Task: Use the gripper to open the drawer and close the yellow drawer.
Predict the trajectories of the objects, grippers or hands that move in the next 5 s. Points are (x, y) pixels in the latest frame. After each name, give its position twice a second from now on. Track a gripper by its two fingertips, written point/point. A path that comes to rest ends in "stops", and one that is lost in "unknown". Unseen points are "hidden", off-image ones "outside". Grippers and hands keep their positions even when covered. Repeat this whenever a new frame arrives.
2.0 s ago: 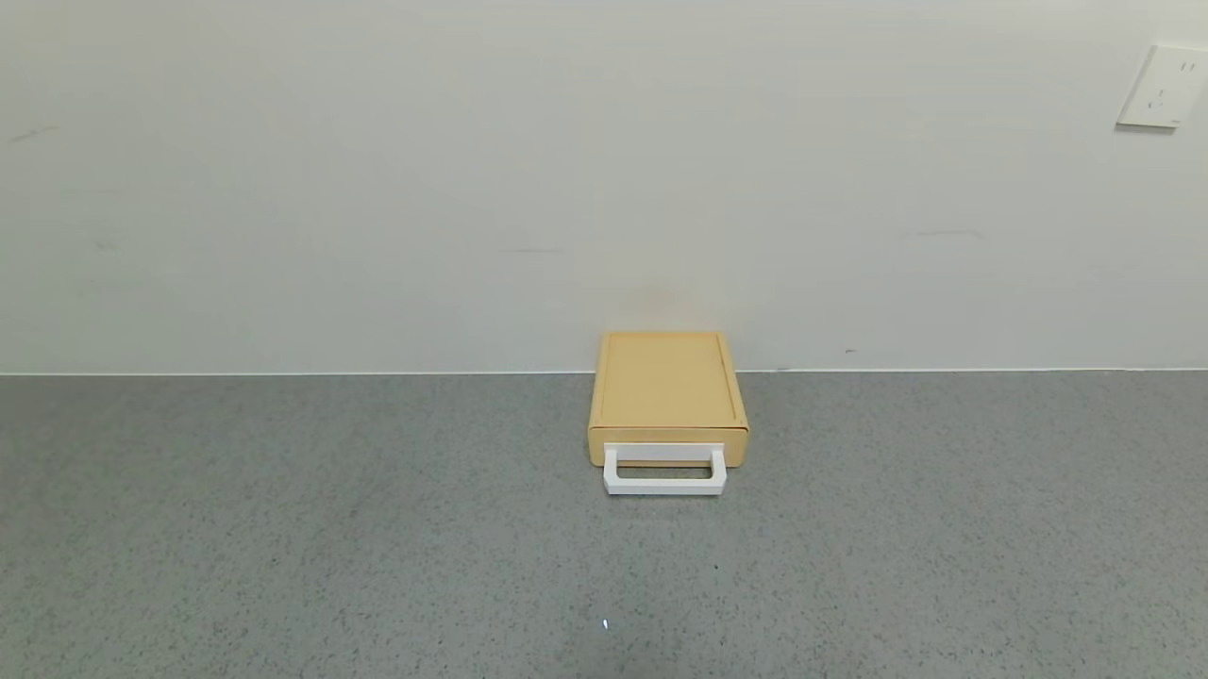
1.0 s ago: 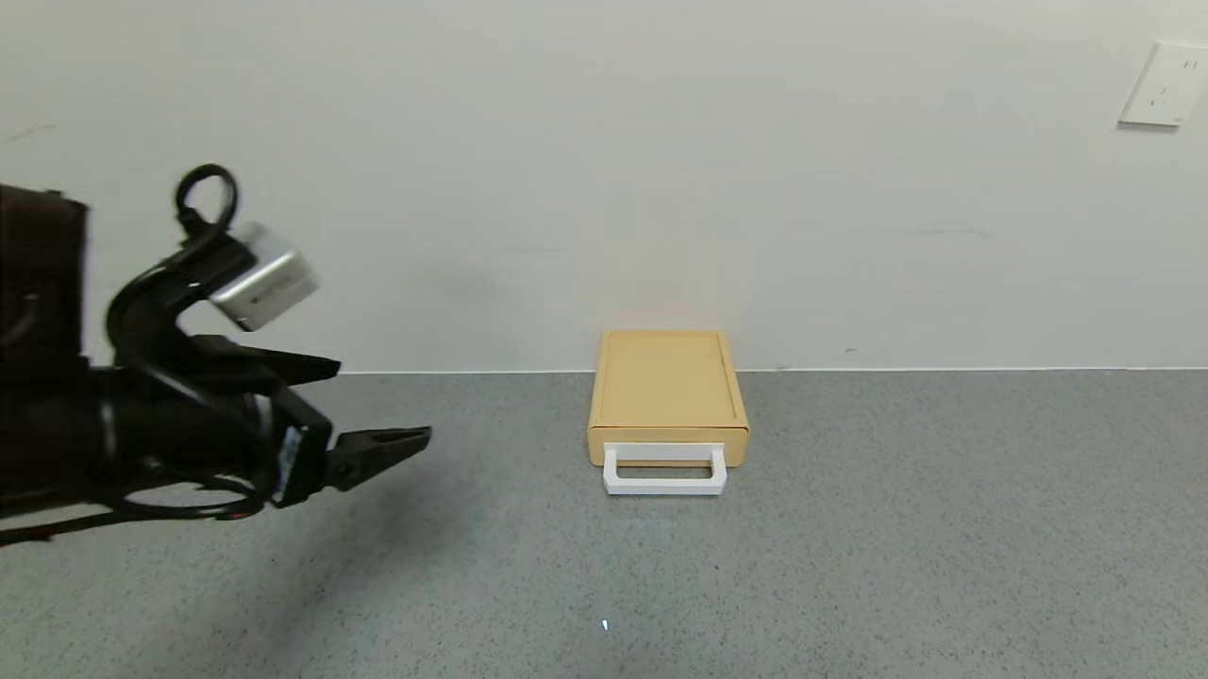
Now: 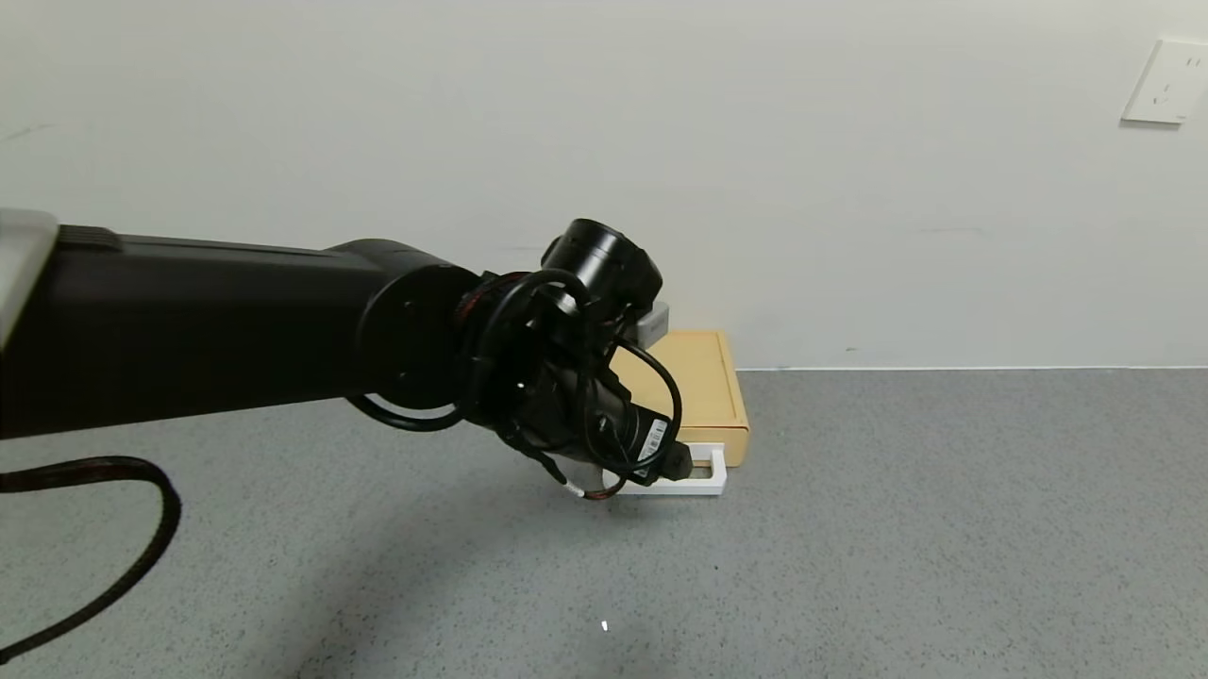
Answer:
robot's left gripper: (595, 437)/(685, 474) (602, 460)/(695, 471) (609, 483)/(697, 465) (609, 482)/(689, 454) (613, 499)/(691, 475) (616, 497)/(693, 474) (619, 494)/(694, 471) (610, 501)/(687, 475) (603, 487)/(678, 456) (595, 496)/(668, 467) (594, 509)/(668, 482)

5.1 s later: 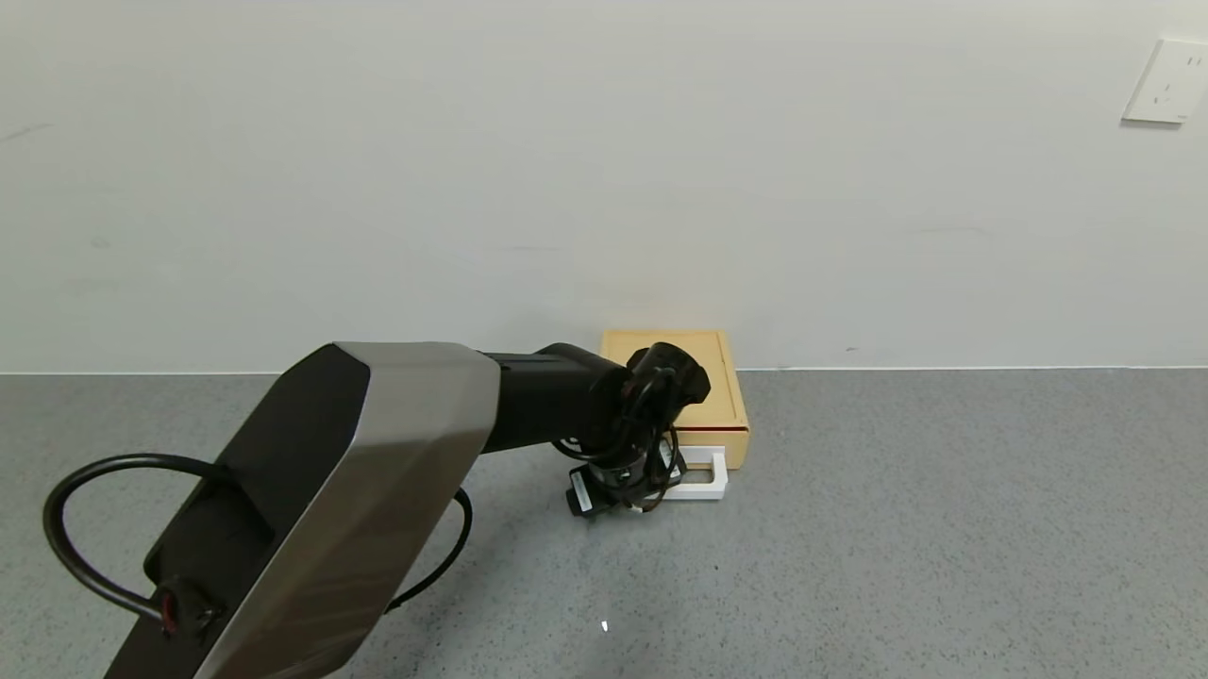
yellow drawer with white handle: (668, 413) (669, 424) (670, 445) (670, 468) (671, 482) (672, 494) (673, 504) (674, 510) (674, 518) stops
robot's left gripper: (593, 514)/(668, 488) (592, 534)/(670, 511) (591, 558)/(674, 536) (582, 587)/(672, 568) (578, 599)/(672, 581) (576, 605)/(671, 588) (577, 618)/(674, 601) (574, 627)/(673, 610) (574, 635)/(674, 619) (573, 631)/(676, 615) (578, 600)/(689, 593)

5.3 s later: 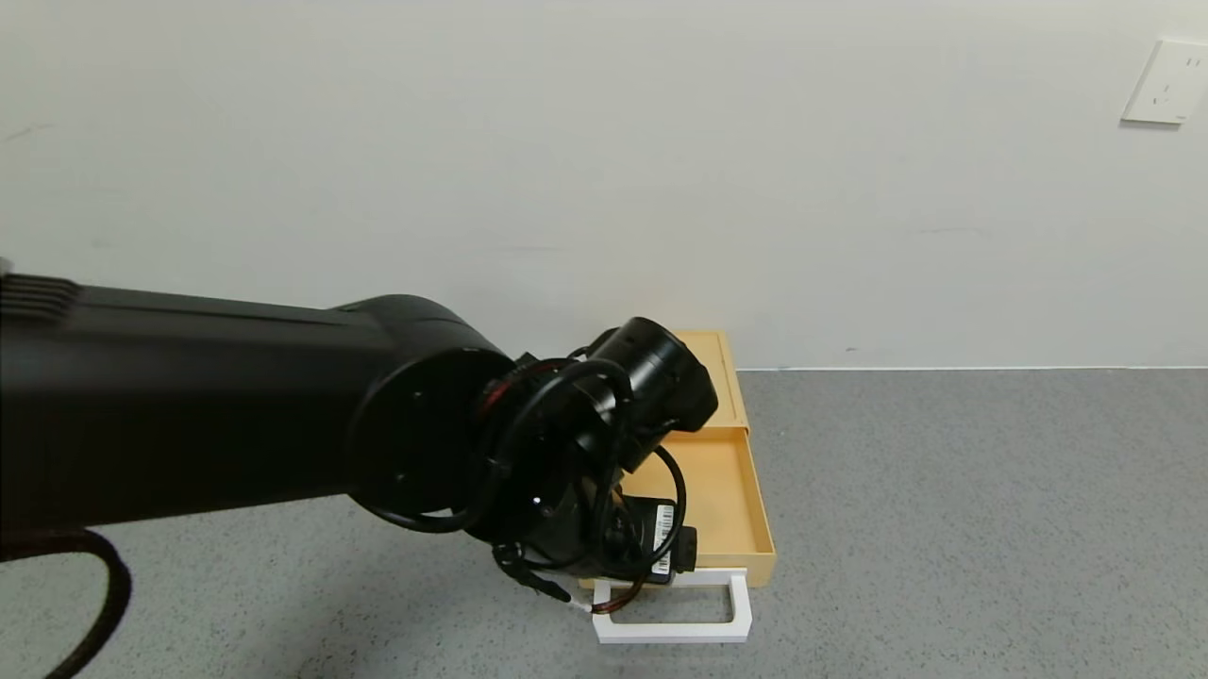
robot's left gripper: (567, 555)/(680, 569) (556, 457)/(655, 473) (529, 385)/(607, 397) (523, 386)/(601, 398) (523, 398)/(608, 414) (580, 448)/(657, 512) (614, 521)/(676, 615) (642, 586)/outside (633, 608)/outside (633, 617)/outside (636, 620)/outside

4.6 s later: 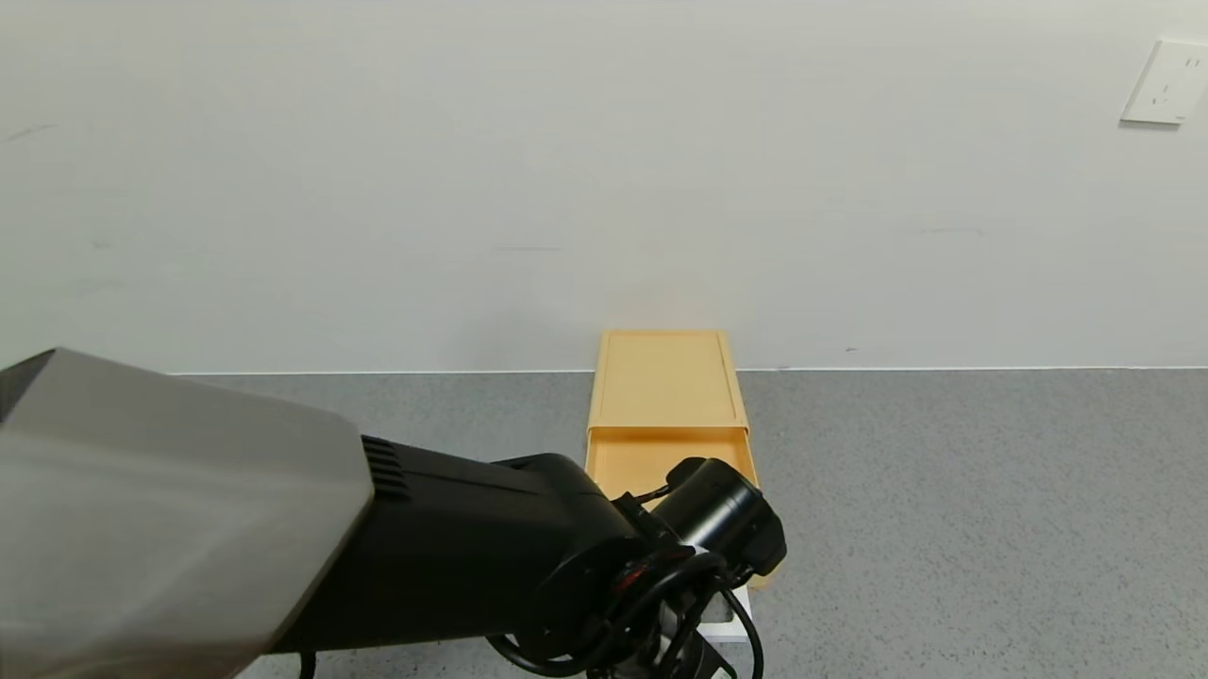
yellow drawer with white handle: (674, 522) (674, 522) (674, 522) (674, 522) (674, 522) (674, 520) (674, 517) (674, 508) (672, 488) (672, 474) (671, 458)
robot's left gripper: (634, 621)/outside (635, 618)/outside (627, 613)/outside (626, 614)/(719, 673) (622, 611)/(713, 665) (623, 612)/(715, 663) (625, 601)/(716, 647) (619, 588)/(709, 632) (623, 566)/(712, 606) (628, 547)/(714, 584) (628, 527)/(711, 562)

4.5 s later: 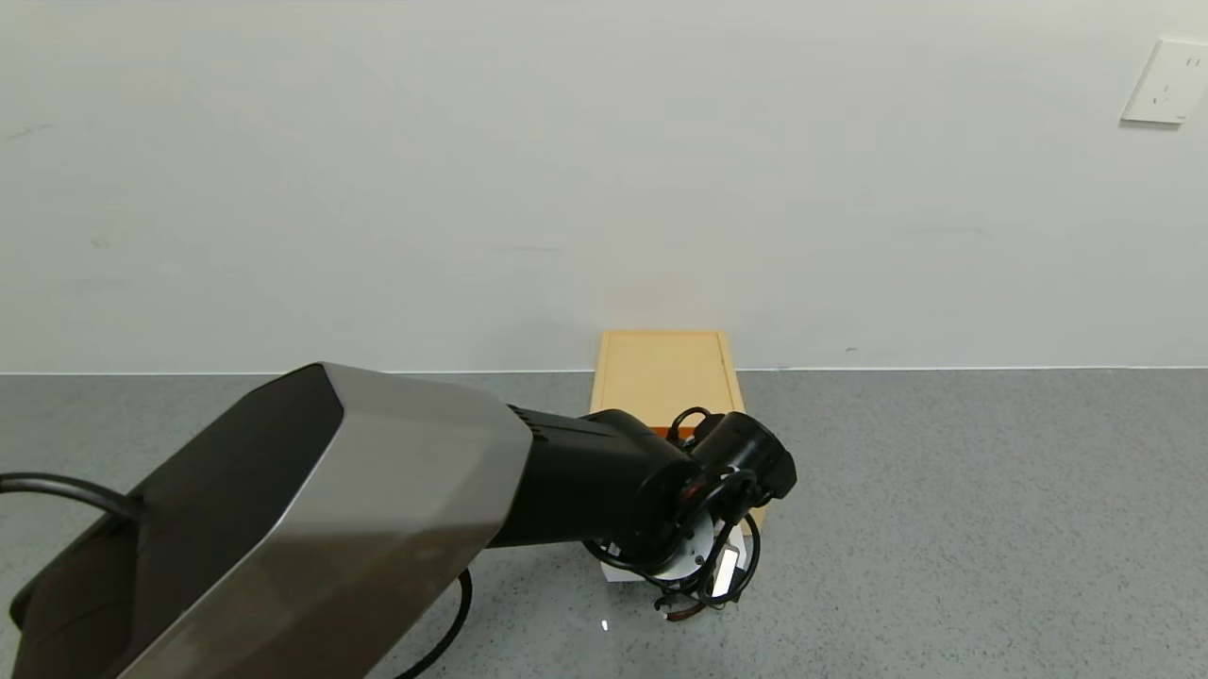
yellow drawer with white handle: (672, 475) (671, 459) (670, 443) (670, 433) (669, 423) (668, 414) stops
robot's left gripper: (628, 548)/(714, 586) (628, 528)/(711, 563) (629, 509)/(708, 545) (628, 490)/(704, 527) (627, 480)/(701, 516) (626, 472)/(698, 508) (626, 467)/(697, 503) (626, 462)/(696, 498) (625, 462)/(694, 498) (620, 456)/(691, 495) (604, 432)/(678, 478)

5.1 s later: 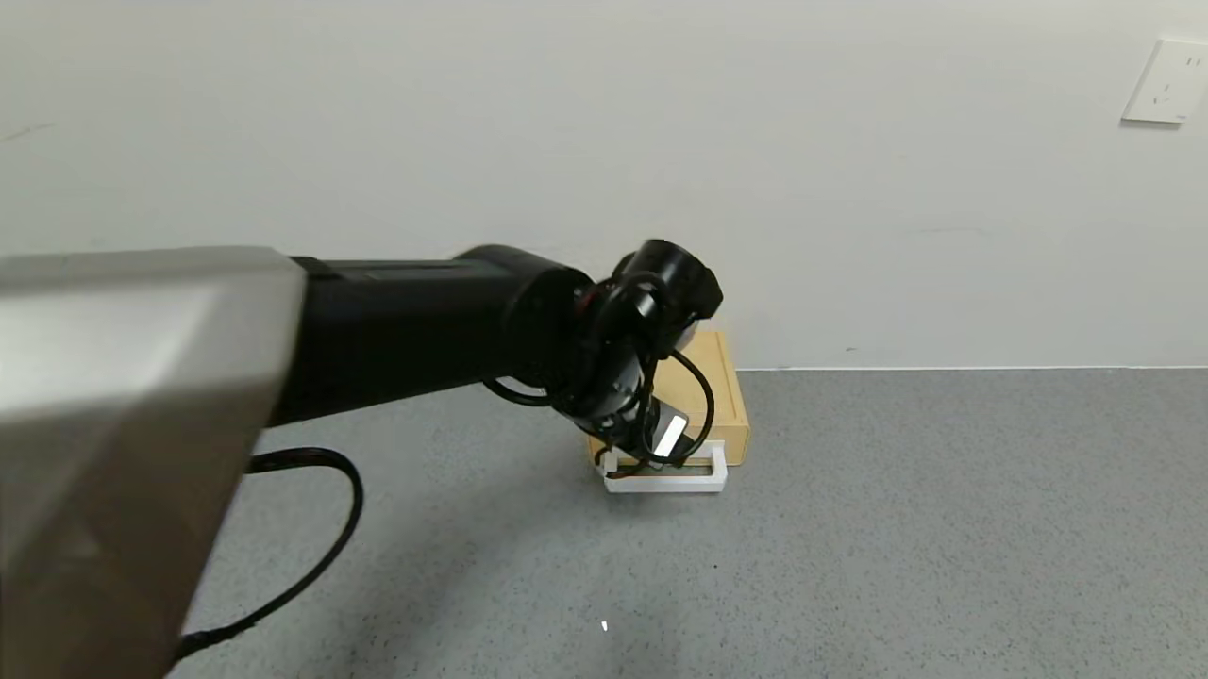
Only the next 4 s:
robot's left gripper: (594, 413)/(673, 460) (474, 312)/(581, 353) (253, 347)/(387, 389) outside/(64, 536) outside outside outside outside outside

